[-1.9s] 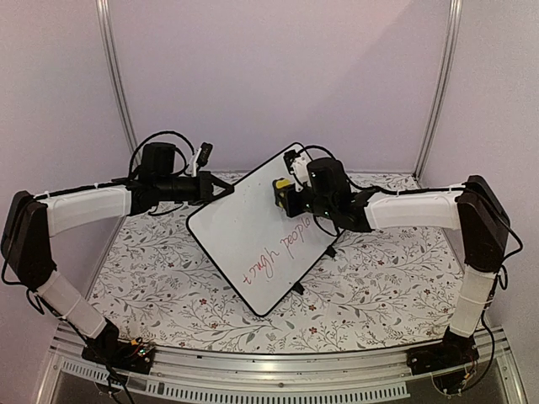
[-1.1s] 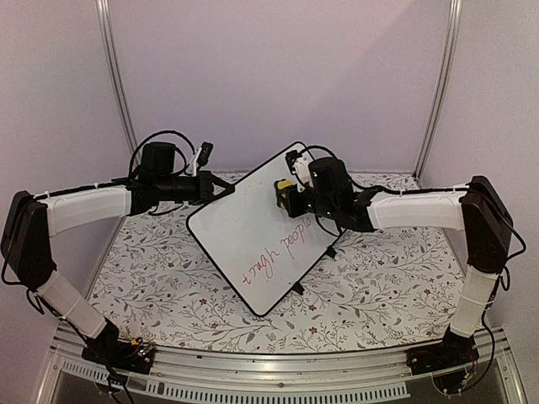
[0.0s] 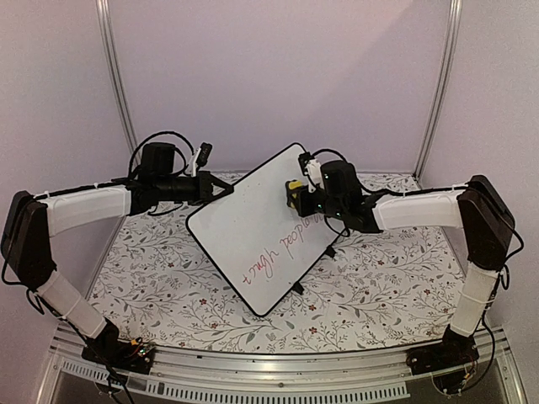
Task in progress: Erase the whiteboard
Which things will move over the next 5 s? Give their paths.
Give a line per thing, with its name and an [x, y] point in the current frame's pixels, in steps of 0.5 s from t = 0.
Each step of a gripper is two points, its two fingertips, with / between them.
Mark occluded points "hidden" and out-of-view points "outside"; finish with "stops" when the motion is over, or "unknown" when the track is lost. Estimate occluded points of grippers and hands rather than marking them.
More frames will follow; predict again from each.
yellow and black eraser: [293, 194] [291, 202] [280, 213] [275, 211] [283, 197] [285, 196] [276, 188] [258, 196] [229, 224] [215, 243] [236, 235]
robot's right gripper: [288, 195]/[295, 193] [286, 203]/[292, 202] [274, 214]/[281, 212] [267, 219]/[274, 217] [278, 202]/[285, 199] [279, 186]/[287, 183] [272, 180]/[279, 177] [256, 197]/[262, 192] [224, 230]/[229, 224] [211, 245]/[217, 238] [241, 234]/[248, 229]

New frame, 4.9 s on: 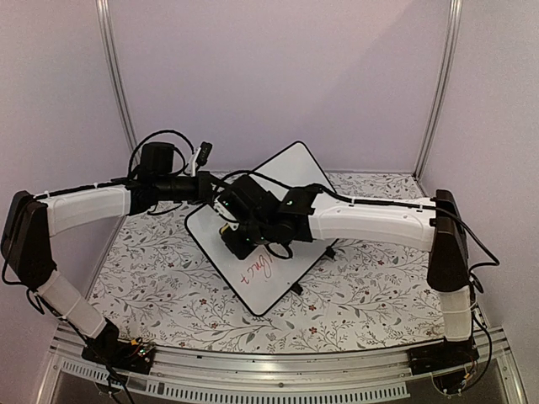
yellow and black eraser: [230, 238] [272, 217] [299, 199] [310, 190] [286, 204] [251, 228] [224, 252] [223, 257] [244, 239] [265, 221] [234, 259]
robot's right gripper: [231, 239]/[237, 233] [273, 218]/[279, 213] [298, 199]/[305, 195] [309, 189]/[316, 185] [281, 204]/[288, 199] [246, 227]/[252, 221] [218, 256]/[224, 248] [214, 259]/[221, 252] [246, 236]/[253, 230] [266, 219]/[273, 213] [231, 259]/[237, 252]

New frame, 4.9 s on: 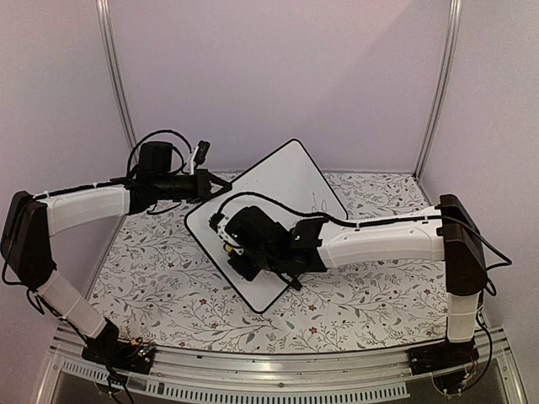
yellow and black eraser: [236, 258] [222, 272] [237, 249] [225, 258] [230, 267] [234, 273] [240, 280] [232, 266] [230, 260] [248, 279] [266, 269]
robot's right gripper: [234, 254]/[241, 247] [221, 268]/[227, 261] [237, 243]/[243, 236] [221, 253]/[228, 246] [226, 265]/[232, 258] [229, 270]/[236, 264] [238, 279]/[245, 273] [226, 259]/[233, 252] [227, 257]/[233, 250] [245, 281]/[251, 274] [266, 282]/[273, 275]

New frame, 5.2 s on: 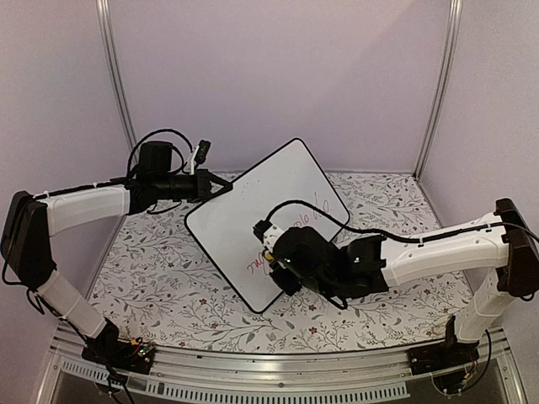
yellow and black eraser: [274, 265] [247, 257] [236, 255] [244, 266] [247, 267] [235, 264] [225, 276] [241, 290] [256, 281] [253, 249] [255, 256]
robot's right gripper: [272, 263]/[279, 256] [243, 255]/[250, 249] [233, 253]/[239, 246] [244, 266]/[250, 260] [258, 278]/[264, 271] [222, 252]/[229, 244] [218, 272]/[224, 264] [235, 290]/[241, 283] [256, 280]/[262, 273] [241, 234]/[248, 227] [240, 243]/[246, 237]

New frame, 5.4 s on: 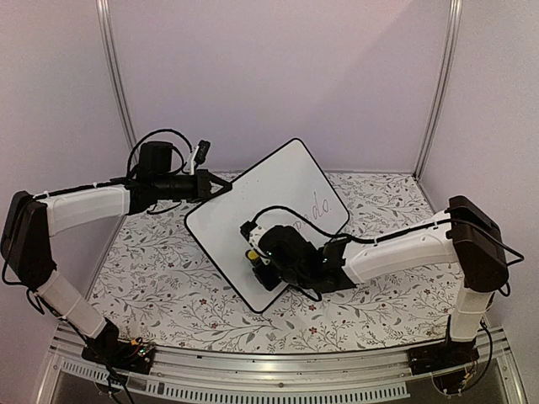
yellow and black eraser: [257, 263] [260, 244] [257, 236] [253, 245] [261, 256] [267, 267] [270, 262] [263, 243] [260, 256] stops
robot's right gripper: [254, 263]/[261, 257] [266, 276]/[272, 270] [254, 218]/[261, 212] [249, 243]/[256, 238] [257, 258]/[264, 253] [262, 271]/[268, 266] [275, 272]/[282, 267] [258, 242]/[265, 237] [263, 251]/[269, 246] [259, 256]/[266, 250] [255, 260]/[261, 254]

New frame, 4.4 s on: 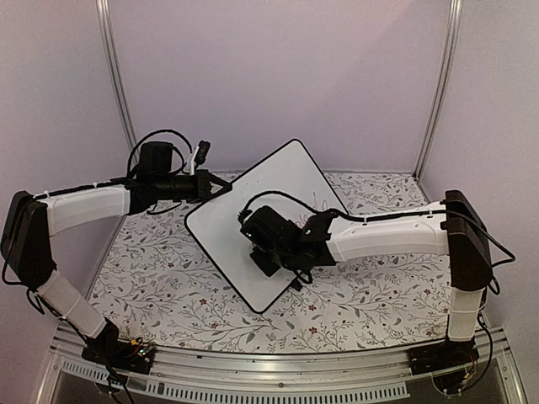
yellow and black eraser: [260, 257] [255, 260] [265, 253] [267, 252] [255, 266] [267, 226] [260, 235] [259, 244] [267, 256] [260, 246] [254, 236]
robot's right gripper: [261, 253]/[267, 248] [254, 261]/[260, 255] [266, 252]/[273, 247] [266, 253]/[273, 248] [254, 266]/[260, 260] [262, 227]/[269, 222] [256, 236]/[262, 231] [256, 246]/[262, 242] [263, 256]/[269, 251] [258, 249]/[265, 244] [250, 235]/[256, 230]

